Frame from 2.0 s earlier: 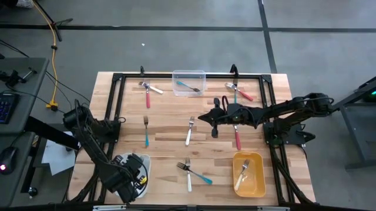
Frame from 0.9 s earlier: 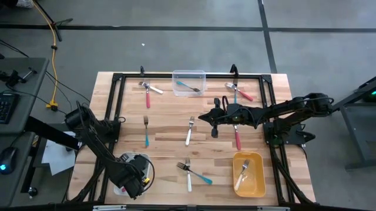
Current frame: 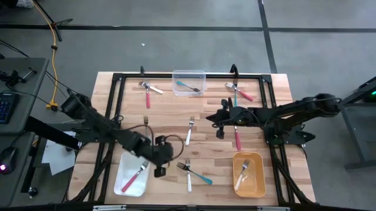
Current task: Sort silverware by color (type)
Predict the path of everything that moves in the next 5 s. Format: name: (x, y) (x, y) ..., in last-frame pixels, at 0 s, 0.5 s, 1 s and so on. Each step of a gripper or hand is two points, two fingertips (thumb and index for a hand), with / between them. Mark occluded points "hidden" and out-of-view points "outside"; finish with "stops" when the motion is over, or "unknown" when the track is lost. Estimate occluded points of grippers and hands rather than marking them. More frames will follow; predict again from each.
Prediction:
teal-handled fork: (195, 173) (195, 173) (195, 173) (195, 173) (195, 173) (195, 174) (196, 173) (197, 170) (197, 170) (196, 152) (182, 120)
robot's left gripper: (173, 159)/(173, 159) (182, 152)/(182, 152) (185, 160)/(183, 164) (192, 168)/(190, 173) (194, 168)/(192, 173) (195, 168)/(193, 173) (196, 166)/(193, 171) (195, 167)/(193, 172) (195, 167)/(194, 168) (192, 152)/(192, 152) (178, 123)/(178, 123)

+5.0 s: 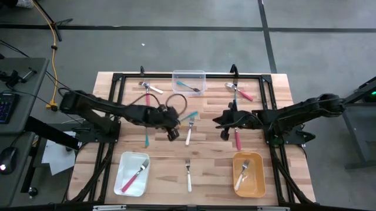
teal-handled fork: (182, 120) (189, 103) (194, 92) (194, 93) (192, 95) (197, 87) (192, 81) (190, 79) (188, 82) (187, 84) (187, 88)
robot's left gripper: (178, 123)/(178, 123) (191, 110)/(192, 110) (194, 99)/(194, 99) (194, 99)/(195, 100) (195, 101)/(196, 103) (189, 101)/(190, 106) (186, 109)/(187, 112) (180, 113)/(180, 113) (180, 116)/(180, 116) stops
robot's right gripper: (212, 120)/(212, 120) (199, 124)/(201, 119) (186, 117)/(190, 111) (187, 110)/(189, 107) (188, 110)/(188, 110) (196, 105)/(196, 105) (198, 98)/(198, 98) (199, 91)/(199, 91) (197, 94)/(197, 94) (195, 92)/(195, 92) (197, 90)/(198, 88)

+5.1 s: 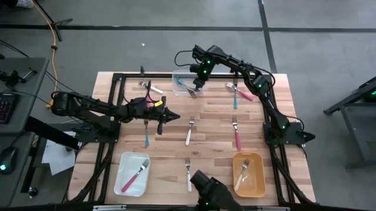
robot's right gripper: (196, 89)/(197, 87) (197, 96)/(198, 93) (195, 101)/(195, 101) (195, 104)/(195, 104) (194, 98)/(194, 97) (195, 90)/(195, 90) (207, 83)/(207, 83) (221, 99)/(221, 99) (238, 93)/(239, 92) (243, 94)/(247, 91) (240, 95)/(244, 92)

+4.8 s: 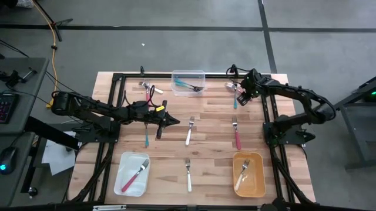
pink-handled fork: (240, 91) (240, 91) (240, 91) (240, 91) (240, 91) (240, 91) (239, 86) (225, 84) (215, 97) (213, 101) (212, 102)
robot's left gripper: (180, 122)/(180, 123) (180, 122)/(180, 123) (180, 123)/(180, 123) (180, 123)/(180, 123) (180, 123)/(180, 123) (180, 123)/(180, 123) (180, 122)/(180, 123) (180, 116)/(180, 116) (190, 106)/(191, 111) (202, 101)/(203, 111) (211, 103)/(212, 113)
robot's right gripper: (243, 96)/(246, 93) (240, 96)/(244, 93) (237, 91)/(240, 88) (238, 93)/(241, 90) (238, 93)/(240, 90) (238, 93)/(240, 90) (240, 90)/(240, 89) (223, 82)/(223, 81) (213, 97)/(213, 96) (212, 103)/(212, 101) (212, 105)/(212, 103)

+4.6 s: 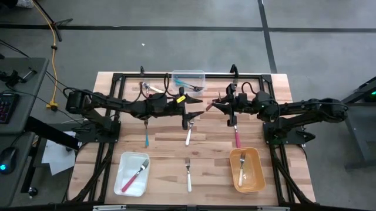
pink-handled fork: (213, 101) (212, 102) (210, 102) (209, 103) (175, 132) (152, 156) (141, 166) (135, 171) (133, 174) stops
robot's left gripper: (203, 102)/(204, 112) (213, 102)/(214, 112) (214, 106)/(214, 109) (205, 107)/(205, 109) (169, 134)/(170, 137) (140, 168)/(141, 169) (131, 178)/(133, 179) (127, 179)/(129, 181) (130, 176)/(133, 179) (139, 179)/(140, 182) (160, 156)/(160, 156)
robot's right gripper: (212, 103)/(212, 101) (212, 105)/(212, 104) (212, 105)/(212, 103) (211, 101)/(212, 96) (215, 89)/(216, 87) (215, 89)/(216, 89) (215, 90)/(215, 90) (214, 91)/(214, 91) (214, 91)/(214, 91) (214, 92)/(214, 92) (213, 95)/(213, 95)

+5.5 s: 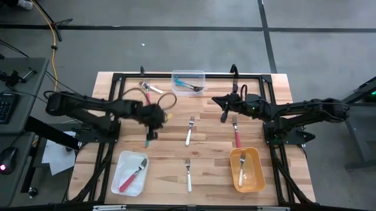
human hand: outside outside outside (139, 207)/(136, 200) (140, 203)/(137, 196) (137, 202)/(135, 195) (134, 203)/(132, 196) (132, 203)/(130, 196) outside outside outside
robot's left gripper: (162, 127)/(162, 127) (157, 106)/(157, 106) (158, 97)/(157, 99) (157, 91)/(155, 95) (158, 88)/(157, 93) (158, 87)/(157, 91) (156, 84)/(155, 89) (159, 87)/(160, 88) (162, 91)/(162, 91) (160, 87)/(161, 87) (159, 89)/(159, 89)

